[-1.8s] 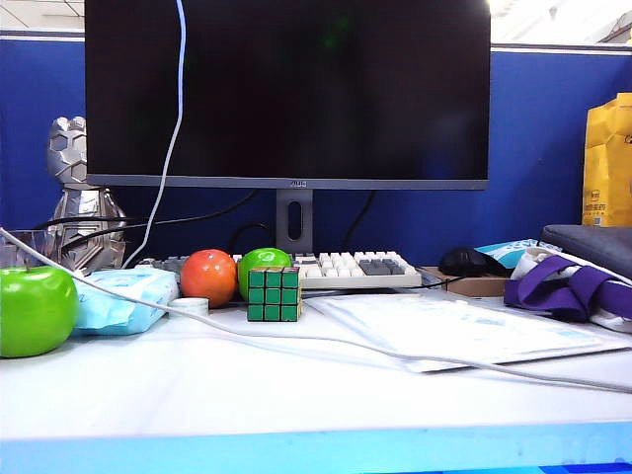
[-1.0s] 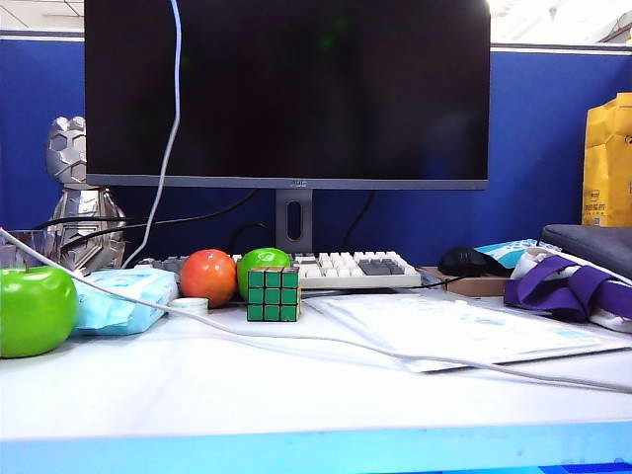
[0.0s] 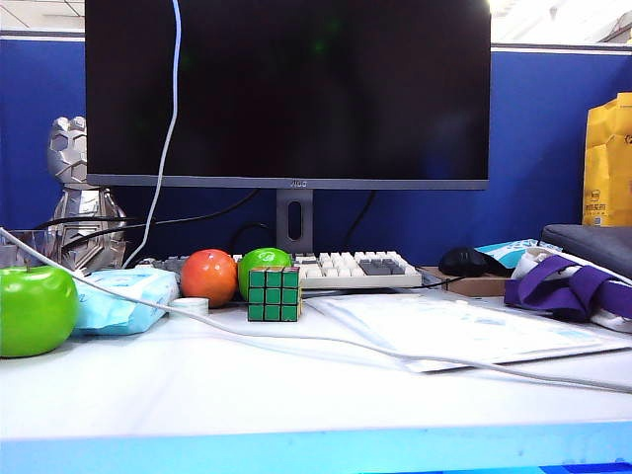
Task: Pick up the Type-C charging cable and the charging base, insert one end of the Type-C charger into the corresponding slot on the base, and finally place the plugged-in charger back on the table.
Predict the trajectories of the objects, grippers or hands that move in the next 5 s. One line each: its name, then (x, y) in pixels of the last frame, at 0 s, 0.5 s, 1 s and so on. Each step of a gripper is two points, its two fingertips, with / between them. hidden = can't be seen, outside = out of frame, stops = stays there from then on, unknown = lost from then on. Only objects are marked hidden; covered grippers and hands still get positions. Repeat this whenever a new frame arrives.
white charger block: hidden hidden hidden hidden hidden hidden hidden hidden (223, 3) (268, 169) (290, 271)
white Type-C cable: (166, 147) (166, 147) (167, 147) (170, 147) (171, 147) (169, 147) (159, 148) (147, 150) (177, 175) (160, 247) (154, 283)
robot's left gripper: outside outside outside outside outside outside outside outside outside (276, 183)/(303, 161) (293, 296)/(321, 287)

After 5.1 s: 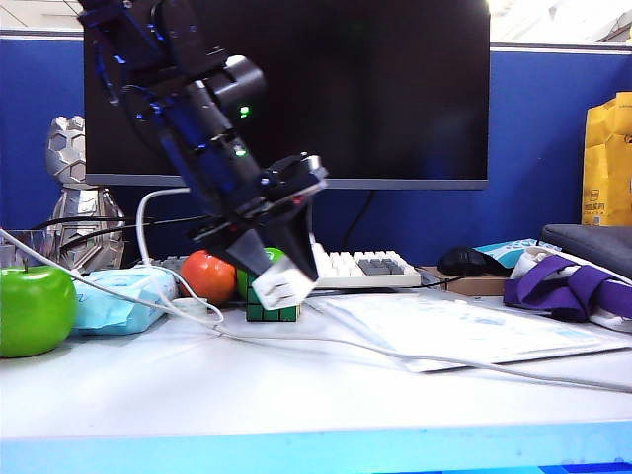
white charger block: (290, 277) (301, 305) (312, 322) (297, 327) (288, 329) stops
white Type-C cable: (155, 283) (169, 294) (197, 303) (166, 306) (148, 307) stops
robot's left gripper: (297, 293)/(325, 285) (315, 323)/(345, 321) (317, 292)/(340, 289) (313, 47)/(314, 46) outside outside outside outside outside outside (43, 172)/(45, 170)

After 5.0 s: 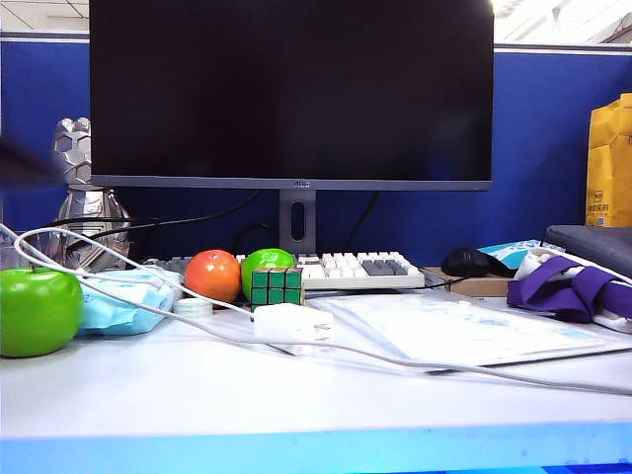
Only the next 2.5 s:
robot's left gripper: (41, 175)/(43, 173) outside outside stops

